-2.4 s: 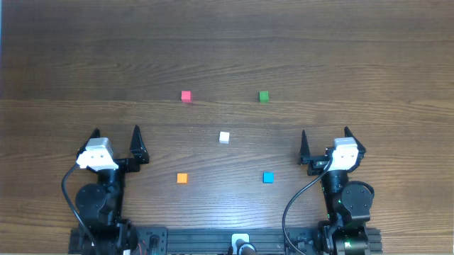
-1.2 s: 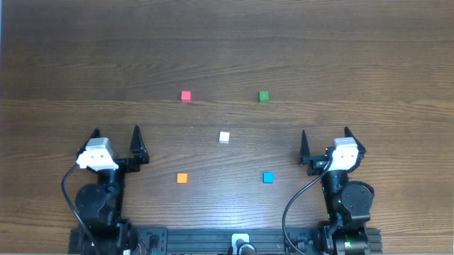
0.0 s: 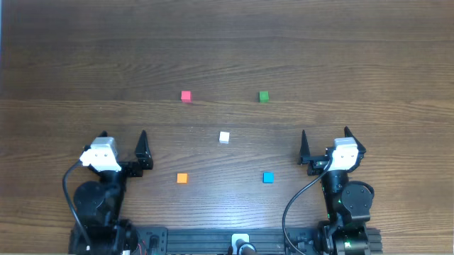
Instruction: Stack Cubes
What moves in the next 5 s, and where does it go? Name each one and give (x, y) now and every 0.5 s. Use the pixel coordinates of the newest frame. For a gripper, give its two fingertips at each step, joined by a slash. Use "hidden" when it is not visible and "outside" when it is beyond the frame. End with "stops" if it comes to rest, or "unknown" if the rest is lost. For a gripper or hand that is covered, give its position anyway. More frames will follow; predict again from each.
robot's left gripper: (106, 131)/(143, 131) (104, 77)/(146, 77) (165, 72)/(196, 72) (179, 94)/(207, 94) (176, 96)/(201, 96) (182, 97)/(196, 97) (185, 98)/(192, 97) (209, 100)/(217, 100) (227, 128)/(235, 128) (222, 130)/(230, 130) (221, 133)/(229, 133)

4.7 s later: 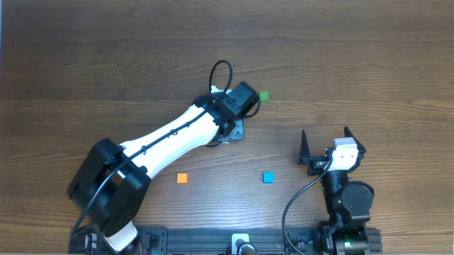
robot's left gripper: (222, 131)/(229, 131) (221, 134)/(228, 134) (221, 134)/(229, 133) (222, 134)/(229, 133) (214, 134)/(237, 133) (196, 136)/(232, 134) (176, 167)/(211, 164) (172, 181)/(203, 176) (172, 185)/(198, 181) (171, 177)/(197, 175) (176, 177)/(195, 176)

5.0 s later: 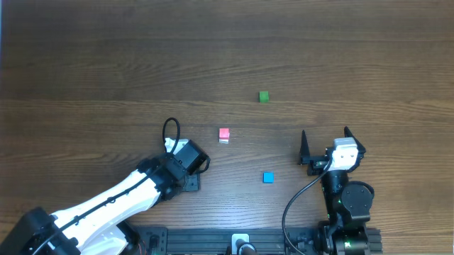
robot's left gripper: (176, 177)/(195, 176) (180, 177)/(192, 177) (183, 177)/(190, 176) (206, 143)/(214, 143) (221, 129)/(229, 128) stops

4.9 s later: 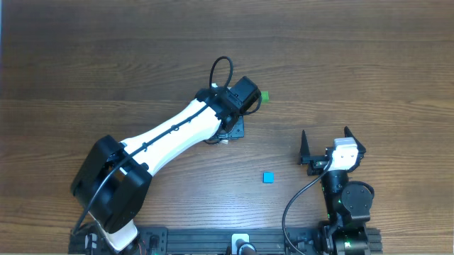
robot's left gripper: (221, 131)/(230, 131) (212, 131)/(238, 130) (197, 105)/(233, 100) (95, 74)/(133, 61) (93, 114)/(132, 113) (103, 119)/(144, 125) (117, 125)/(154, 132) stops
robot's right gripper: (305, 132)/(344, 128) (305, 132)/(344, 128) (305, 132)/(344, 128) (305, 132)/(344, 128) (305, 132)/(344, 128) (305, 132)/(344, 128) (305, 132)/(344, 128) (305, 132)/(344, 128) (305, 132)/(344, 128) (311, 126)/(352, 124) (296, 77)/(339, 71)

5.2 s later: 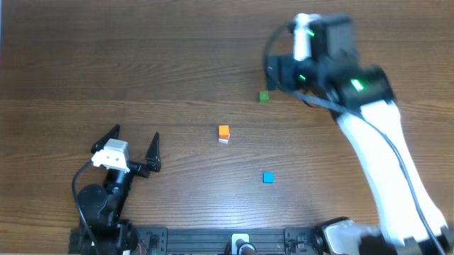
robot's right gripper: (265, 67)/(304, 60) (248, 90)/(280, 87) (251, 99)/(278, 97) (255, 97)/(274, 95) (258, 97)/(271, 96) (260, 101)/(270, 100) (262, 99)/(267, 99) (261, 99)/(266, 99) (230, 116)/(235, 116) (223, 129)/(228, 128) (222, 129)/(227, 129)

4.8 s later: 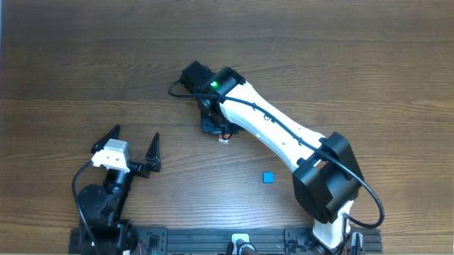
robot's right gripper: (222, 129)/(228, 129) (222, 129)/(227, 129) (221, 129)/(226, 129) (221, 129)/(227, 129) (222, 130)/(227, 129) (220, 130)/(229, 129) (208, 130)/(241, 129) (216, 141)/(254, 136) (252, 177)/(287, 176) (253, 177)/(286, 177) (255, 175)/(279, 175)

